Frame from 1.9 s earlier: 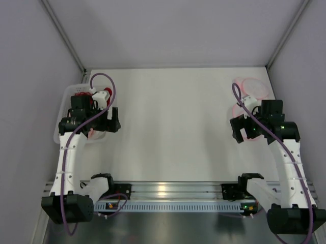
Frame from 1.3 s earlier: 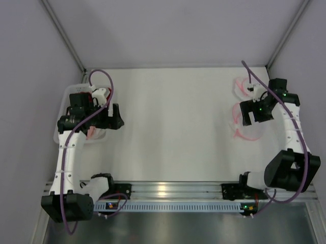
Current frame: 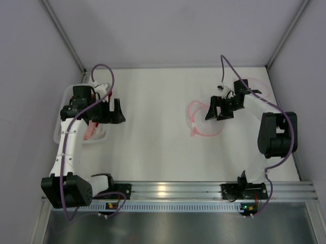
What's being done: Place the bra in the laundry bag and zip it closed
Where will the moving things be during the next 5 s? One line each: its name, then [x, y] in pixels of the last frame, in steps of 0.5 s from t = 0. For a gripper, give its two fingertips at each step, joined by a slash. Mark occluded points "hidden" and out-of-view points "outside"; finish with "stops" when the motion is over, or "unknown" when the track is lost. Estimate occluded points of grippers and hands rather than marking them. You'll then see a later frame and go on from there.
pink-rimmed mesh laundry bag: [204, 117] [204, 117] [204, 117] [204, 117] [204, 117] [203, 118] [204, 118] [200, 119] [190, 122] [186, 123] [187, 123]
robot's left gripper: [109, 119]/[125, 120] [108, 115]/[124, 116] [109, 114]/[124, 115] [109, 112]/[125, 112] [110, 112]/[126, 112] [111, 113]/[126, 113] [111, 113]/[126, 113] [112, 112]/[127, 112] [123, 117]/[135, 116] [142, 126]/[151, 125] [156, 134]/[161, 134]
robot's right gripper: [206, 119]/[217, 119] [218, 111]/[224, 112] [216, 116]/[222, 119] [220, 116]/[224, 119] [218, 116]/[222, 120] [218, 118]/[219, 119] [220, 114]/[220, 114] [202, 118]/[202, 118] [181, 126]/[184, 124] [200, 111]/[207, 108] [205, 114]/[211, 111]

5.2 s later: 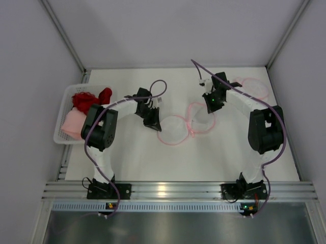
pink-rimmed mesh laundry bag: [187, 123] [184, 114] [184, 115] [182, 104] [181, 95] [178, 99] stops
robot's left gripper: [161, 130]/[161, 130] [158, 115]/[158, 115] [157, 117]/[157, 117] [148, 83]/[148, 83] [156, 96]/[156, 96] [149, 102]/[152, 101] [136, 86]/[149, 85] [87, 87]/[104, 86] [95, 118]/[103, 119] [94, 120]/[101, 120] [99, 120]/[100, 120]
robot's right gripper: [209, 112]/[209, 112] [206, 107]/[214, 104] [208, 111]/[208, 111] [214, 86]/[214, 86] [205, 94]/[205, 94] [205, 97]/[205, 97] [199, 96]/[210, 93] [205, 83]/[222, 78] [211, 92]/[229, 83] [208, 102]/[224, 93] [208, 104]/[224, 95]

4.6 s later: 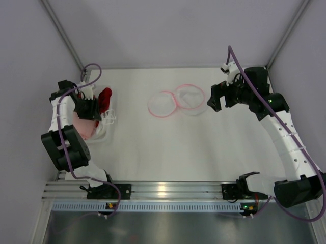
white bra: [101, 127] [101, 125] [98, 106] [129, 110] [168, 124] [162, 140] [158, 147] [154, 144] [156, 142] stops
robot's left gripper: [95, 119]/[101, 120] [100, 120]/[100, 120] [87, 88]/[87, 88] [125, 71]/[125, 71] [162, 98]/[162, 98] [157, 121]/[157, 121] [135, 115]/[135, 115] [131, 124]/[131, 124] [140, 132]/[140, 132] [147, 135]/[147, 135] [147, 137]/[147, 137]
robot's right gripper: [208, 102]/[224, 93] [208, 104]/[224, 95] [209, 103]/[225, 95] [216, 102]/[233, 94] [227, 103]/[244, 97] [223, 111]/[237, 104] [214, 125]/[224, 117] [196, 129]/[202, 122] [175, 134]/[182, 127] [169, 127]/[175, 120] [164, 134]/[171, 126]

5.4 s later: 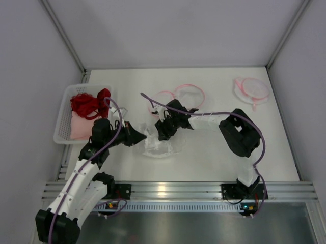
white bra: [157, 142] [167, 141] [176, 141] [181, 141] [181, 142] [180, 143] [180, 143] [179, 143] [179, 142] [179, 143] [177, 145]
robot's left gripper: [146, 136]/[146, 136] [149, 136]/[149, 136] [148, 142]/[151, 142] [148, 122]/[153, 124] [159, 129]/[163, 132] [158, 131]/[158, 131] [161, 122]/[164, 126] [164, 132]/[165, 133] [156, 126]/[156, 126] [163, 127]/[163, 127] [168, 149]/[168, 149]
robot's right gripper: [160, 139]/[163, 134] [190, 134]/[190, 134] [208, 132]/[208, 132] [208, 135]/[208, 135] [206, 135]/[206, 135] [205, 134]/[205, 134] [205, 134]/[205, 134] [204, 135]/[204, 135] [204, 135]/[204, 135] [199, 136]/[199, 136] [200, 136]/[200, 136]

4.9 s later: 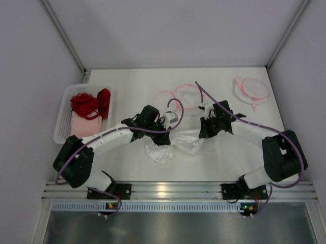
robot's left gripper: [170, 143]/[170, 143] [166, 151]/[166, 151] [163, 147]/[165, 149] [163, 140]/[166, 145] [158, 134]/[162, 139] [157, 132]/[160, 137] [156, 132]/[160, 136] [156, 132]/[159, 136] [156, 132]/[159, 136] [154, 131]/[158, 135] [152, 129]/[156, 133]
robot's right gripper: [199, 136]/[199, 136] [199, 131]/[200, 131] [203, 125]/[213, 119] [225, 132]/[234, 127] [227, 129]/[232, 126] [226, 129]/[233, 124] [223, 127]/[228, 123] [227, 136]/[230, 132] [223, 136]/[231, 126] [228, 134]/[229, 133] [232, 126]/[232, 126]

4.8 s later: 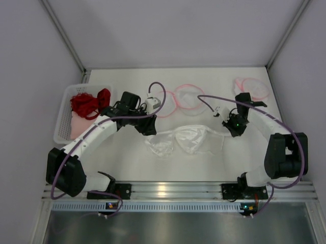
robot's left gripper: [153, 130]/[156, 133] [151, 130]/[155, 134] [147, 130]/[151, 133] [146, 132]/[150, 135] [146, 130]/[150, 133] [147, 129]/[150, 132] [146, 129]/[150, 132] [146, 130]/[149, 133] [144, 133]/[148, 135] [142, 139]/[146, 140] [143, 143]/[147, 143]
robot's right gripper: [233, 135]/[233, 135] [217, 126]/[217, 126] [188, 131]/[188, 131] [182, 135]/[185, 130] [209, 146]/[212, 140] [206, 149]/[208, 145] [203, 137]/[203, 137] [190, 137]/[190, 137] [186, 135]/[190, 130] [196, 128]/[204, 120] [200, 129]/[209, 124]

